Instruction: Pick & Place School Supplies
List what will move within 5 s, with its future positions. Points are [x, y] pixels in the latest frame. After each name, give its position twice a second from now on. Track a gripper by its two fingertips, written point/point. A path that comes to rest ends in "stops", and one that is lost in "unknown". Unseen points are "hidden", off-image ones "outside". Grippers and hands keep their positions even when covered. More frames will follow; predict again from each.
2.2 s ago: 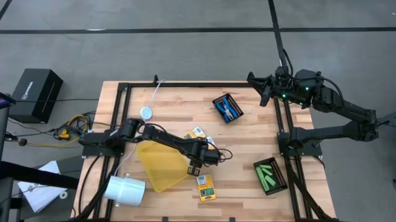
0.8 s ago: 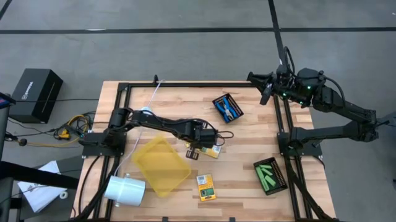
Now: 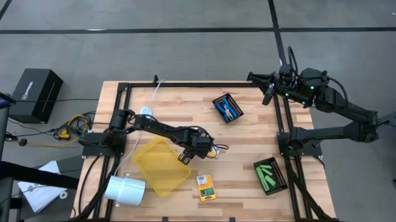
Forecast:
translucent yellow plastic tray: [161, 166] [164, 164] [170, 162] stops
yellow crayon box: [209, 151] [209, 147] [211, 139] [212, 139] [202, 137] [192, 136] hidden hidden hidden [178, 155] [178, 155]
robot's left gripper: [198, 146]/[194, 152] [199, 147]/[196, 151] [201, 141]/[199, 144] [201, 140]/[201, 140] [203, 132]/[203, 132] [196, 123]/[196, 123] [187, 123]/[187, 123] [178, 140]/[178, 140] [166, 158]/[166, 158] [170, 146]/[170, 150] [167, 122]/[169, 127]
robot's right gripper: [250, 78]/[252, 76] [250, 79]/[251, 77] [250, 79]/[251, 77] [250, 79]/[251, 77] [251, 72]/[253, 70] [251, 72]/[252, 70] [251, 72]/[252, 70] [248, 73]/[250, 71] [241, 76]/[242, 75] [235, 78]/[237, 76] [237, 72]/[238, 70]

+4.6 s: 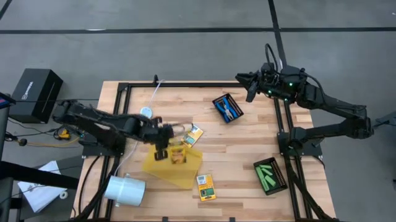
yellow crayon box: [178, 155] [178, 155] [178, 155] [174, 162] [171, 164] stops
robot's left gripper: [170, 139]/[170, 144] [169, 124]/[171, 128] [189, 146]/[189, 150] [182, 151]/[183, 154] [180, 145]/[180, 148] [184, 121]/[185, 124] [185, 118]/[187, 120] [184, 113]/[186, 116] [185, 113]/[186, 116] [187, 116]/[188, 118] [181, 114]/[183, 118]
robot's right gripper: [236, 77]/[237, 75] [236, 71]/[238, 70] [236, 71]/[238, 69] [236, 72]/[237, 70] [237, 67]/[239, 65] [248, 48]/[249, 46] stops

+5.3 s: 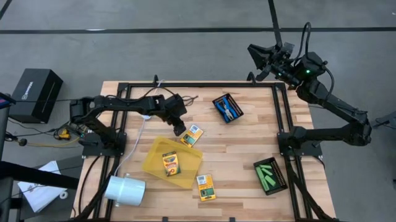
robot's left gripper: [183, 123]/[185, 128] [186, 128]/[187, 132] [191, 140]/[189, 146] [187, 160]/[185, 166] [209, 182]/[209, 189] [211, 200]/[211, 206] [210, 194]/[211, 200] [208, 196]/[209, 201] [213, 184]/[214, 190] [193, 133]/[195, 137] [185, 127]/[185, 129]
robot's right gripper: [248, 47]/[249, 45] [240, 82]/[240, 80] [218, 93]/[217, 90] [215, 107]/[213, 104] [247, 135]/[244, 131] [260, 143]/[256, 139] [249, 153]/[246, 149] [249, 152]/[246, 148] [250, 140]/[248, 136] [230, 110]/[231, 107] [224, 92]/[226, 91]

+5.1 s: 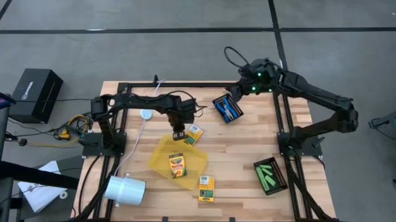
yellow crayon box: [192, 136] [192, 136] [194, 136] [191, 124] stops
robot's left gripper: [182, 131]/[182, 132] [196, 133]/[196, 133] [195, 139]/[195, 139] [194, 125]/[194, 125] [194, 113]/[194, 113] [177, 116]/[179, 117] [172, 126]/[174, 126] [175, 128]/[177, 128] [178, 130]/[181, 130] [182, 125]/[185, 125] [183, 126]/[185, 126]
robot's right gripper: [225, 89]/[227, 88] [229, 77]/[231, 76] [231, 73]/[233, 72] [231, 71]/[233, 70] [230, 72]/[232, 70] [229, 72]/[230, 71] [229, 69]/[230, 68] [230, 65]/[231, 64] stops

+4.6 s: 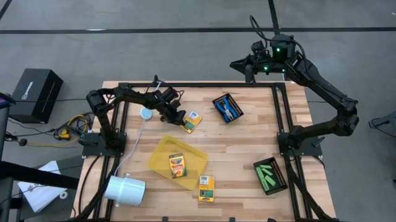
yellow crayon box: [191, 121] [192, 122] [193, 122] [194, 122] [194, 113] [190, 132] [185, 146] [181, 158] [181, 162] stops
robot's left gripper: [182, 125]/[185, 125] [183, 126]/[185, 126] [183, 131]/[186, 131] [185, 131]/[185, 131] [188, 122]/[188, 122] [181, 135]/[181, 135] [171, 167]/[171, 167] [165, 168]/[165, 168] [168, 162]/[170, 163] [180, 108]/[179, 109] [177, 96]/[176, 97]
robot's right gripper: [230, 65]/[231, 64] [230, 65]/[231, 64] [230, 65]/[231, 64] [231, 63]/[232, 62] [233, 59]/[234, 57] [233, 58]/[234, 56] [233, 58]/[234, 57] [233, 59]/[234, 58] [232, 56]/[233, 54] [231, 47]/[232, 44] [227, 60]/[227, 58]

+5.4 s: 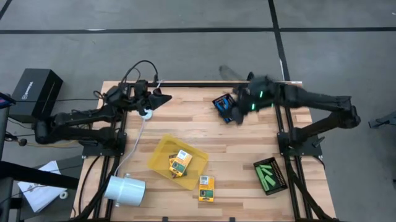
translucent yellow plastic tray: [178, 162] [178, 162] [178, 162] [178, 162] [178, 162] [175, 160] [171, 156] stops
yellow crayon box: [177, 165] [177, 165] [177, 165] [177, 165] [177, 165] [175, 163] [172, 160] stops
yellow crayon box: [181, 162] [181, 162] [181, 162] [181, 162] [181, 162] [178, 160] [174, 157] stops
yellow crayon box: [207, 189] [207, 189] [207, 189] [207, 189] [207, 189] [207, 178] [208, 161] [210, 148] [213, 138] stops
robot's left gripper: [172, 96]/[171, 97] [170, 101]/[169, 102] [169, 106]/[169, 107] [169, 108]/[168, 109] [169, 108]/[168, 109] [169, 109]/[168, 110] stops
robot's right gripper: [218, 115]/[219, 114] [216, 156]/[216, 156] [195, 189]/[195, 189] [204, 191]/[204, 191] [209, 186]/[209, 186] [210, 178]/[210, 178] [210, 157]/[210, 157] [211, 137]/[211, 137] [210, 125]/[211, 125] [232, 137]/[235, 136] [221, 152]/[226, 149]

